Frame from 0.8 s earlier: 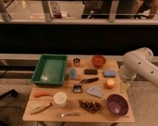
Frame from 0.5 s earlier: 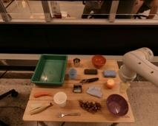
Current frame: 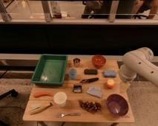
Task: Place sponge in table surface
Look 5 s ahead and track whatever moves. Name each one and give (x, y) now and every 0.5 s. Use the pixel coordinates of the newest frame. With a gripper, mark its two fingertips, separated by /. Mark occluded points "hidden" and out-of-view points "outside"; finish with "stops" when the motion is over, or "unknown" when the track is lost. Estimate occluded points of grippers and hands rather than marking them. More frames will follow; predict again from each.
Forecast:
robot's right gripper: (122, 90)/(117, 72) (122, 90)/(117, 72) (122, 90)/(117, 72) (122, 90)/(117, 72) (122, 90)/(117, 72) (118, 85)/(114, 69) (115, 81)/(112, 66) (114, 81)/(112, 65) (114, 79)/(112, 65) (112, 77)/(111, 63) (112, 77)/(111, 63)

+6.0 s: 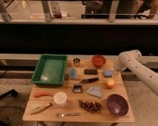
robot's right gripper: (113, 75)/(112, 61) (112, 73)/(111, 59) (112, 74)/(111, 61) (111, 75)/(110, 62) (112, 76)/(111, 64) (112, 77)/(112, 65) (112, 78)/(112, 66) (112, 77)/(112, 68) (112, 77)/(112, 69) (112, 75)/(112, 69) (113, 74)/(113, 67)

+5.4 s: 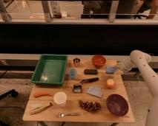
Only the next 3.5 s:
blue sponge: (112, 70) (112, 70) (112, 70) (112, 71) (111, 72) (111, 73) stops
robot's right gripper: (114, 73)/(115, 66) (115, 72)/(115, 65) (114, 71)/(115, 65) (114, 72)/(114, 66) (113, 73)/(114, 66) (113, 76)/(114, 64) (113, 76)/(113, 64) (114, 75)/(115, 62)

